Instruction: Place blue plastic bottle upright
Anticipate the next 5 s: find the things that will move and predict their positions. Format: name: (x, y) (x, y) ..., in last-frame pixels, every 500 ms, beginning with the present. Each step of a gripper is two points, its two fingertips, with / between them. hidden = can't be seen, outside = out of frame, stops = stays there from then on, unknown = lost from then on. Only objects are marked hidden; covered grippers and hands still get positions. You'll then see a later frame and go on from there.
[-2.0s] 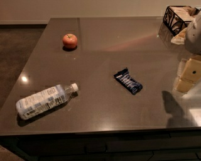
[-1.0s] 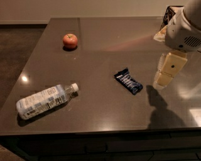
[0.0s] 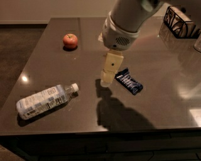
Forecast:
clear plastic bottle with blue label: (46, 101) (46, 101) (46, 101) (46, 101) (46, 101) (46, 101) (48, 99) (58, 85) (69, 71) (75, 60) (77, 56)
robot gripper: (105, 85)/(99, 39) (88, 92)/(82, 45) (74, 102)/(65, 55) (68, 111)/(56, 64) (63, 117)/(49, 72) (61, 111)/(49, 80) (60, 103)/(52, 89) (71, 89)/(60, 75) (82, 74)/(68, 60) (88, 65)/(72, 52) (89, 61)/(74, 48)

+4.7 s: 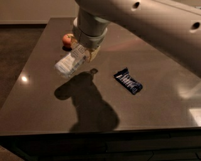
clear plastic bottle with blue label: (77, 57) (77, 55) (76, 53) (74, 47) (75, 44) (77, 41) (76, 38) (75, 36) (76, 34) (78, 32) (76, 34)
robot gripper: (90, 62)/(74, 49) (89, 60)/(73, 47) (89, 58)/(73, 46) (86, 52)/(70, 40) (86, 44)/(69, 36) (87, 37)/(68, 32) (86, 31)/(66, 30) (84, 29)/(64, 28) (86, 26)/(65, 27) (86, 25)/(67, 27) (84, 27)/(64, 31)

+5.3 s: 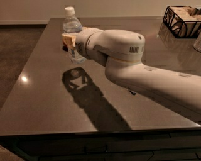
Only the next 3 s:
clear plastic bottle with blue label: (74, 37) (72, 42) (71, 49) (72, 54) (73, 56) (71, 56) (70, 57)
robot gripper: (83, 29)/(63, 35) (81, 33)/(61, 41) (80, 40)/(61, 48) (81, 44)/(62, 52) (82, 47)/(62, 54) (82, 47)/(59, 57) (85, 46)/(51, 62)

